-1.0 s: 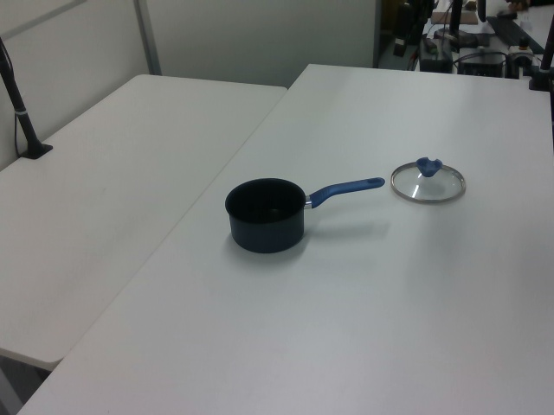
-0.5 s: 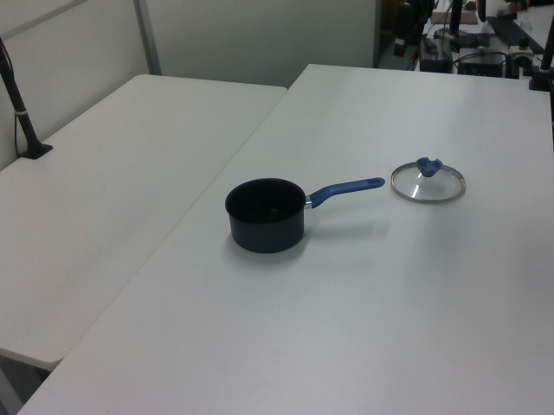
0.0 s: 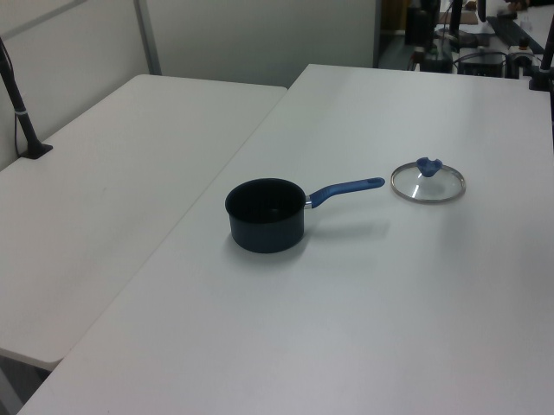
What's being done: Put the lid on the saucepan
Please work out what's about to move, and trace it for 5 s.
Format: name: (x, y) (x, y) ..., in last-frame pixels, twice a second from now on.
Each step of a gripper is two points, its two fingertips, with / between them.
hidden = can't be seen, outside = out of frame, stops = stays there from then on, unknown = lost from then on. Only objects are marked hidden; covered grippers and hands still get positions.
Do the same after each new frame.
glass lid with blue knob: (428, 181) (428, 181) (428, 181) (428, 180) (419, 166) (378, 111) (313, 121) (271, 158) (260, 180) (265, 194) (270, 202)
gripper: (423, 48)/(416, 64) (441, 76)/(443, 94) (427, 132)/(422, 152) (428, 159)/(419, 178) (420, 159)/(413, 170) (383, 90)/(368, 96) (316, 113)/(295, 115) (270, 147)/(247, 145) (265, 178)/(242, 177) (266, 188)/(245, 188) (278, 185)/(240, 185)

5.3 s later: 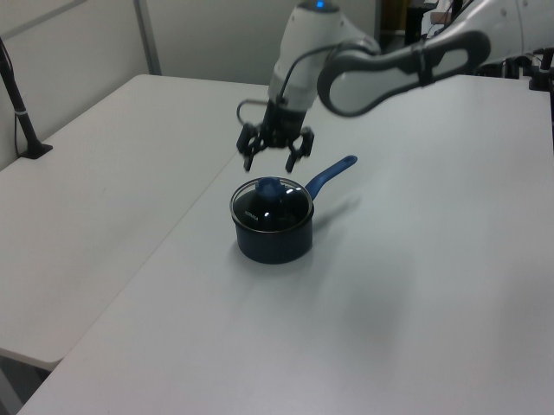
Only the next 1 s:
gripper: (280, 168)/(241, 166) (337, 89)/(299, 88) (434, 39)/(401, 46)

